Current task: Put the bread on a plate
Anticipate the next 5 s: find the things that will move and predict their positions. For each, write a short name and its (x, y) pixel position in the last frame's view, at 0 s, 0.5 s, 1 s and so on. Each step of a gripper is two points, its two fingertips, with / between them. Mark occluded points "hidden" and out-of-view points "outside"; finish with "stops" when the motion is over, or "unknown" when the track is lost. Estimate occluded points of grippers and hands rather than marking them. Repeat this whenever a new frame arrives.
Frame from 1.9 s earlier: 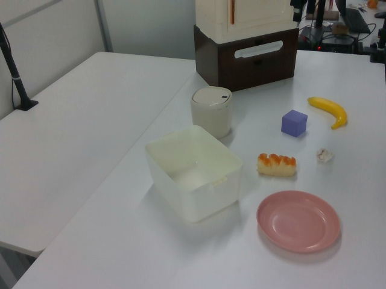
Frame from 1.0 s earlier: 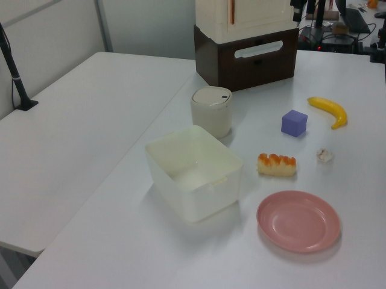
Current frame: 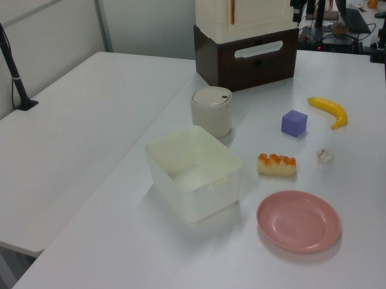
gripper: (310, 14)/(297, 22) (308, 19)/(296, 28) (308, 19)/(296, 28) (309, 18)/(297, 28) (309, 20)/(298, 30) (309, 36)/(300, 48) (304, 60)/(300, 75) (294, 82)/(294, 99) (286, 115)/(289, 134) (282, 128)/(285, 149) (284, 138)/(289, 159)

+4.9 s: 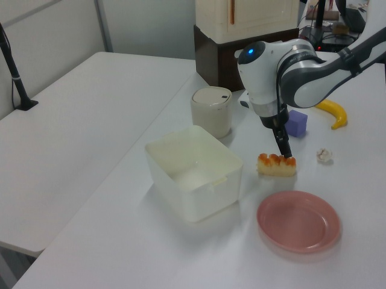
bread roll with orange topping: (277, 166) (277, 166) (276, 165) (276, 165) (275, 167) (280, 166) (292, 188) (292, 203) (289, 205) stops
gripper: (283, 136)/(288, 156) (285, 146)/(291, 166) (288, 154)/(291, 164) (289, 159)/(289, 160) (289, 160)/(290, 160) (295, 154)/(295, 154) (308, 175)/(309, 176) (306, 173)/(313, 184) (301, 159)/(313, 186) (290, 86)/(285, 108) (307, 37)/(295, 47)

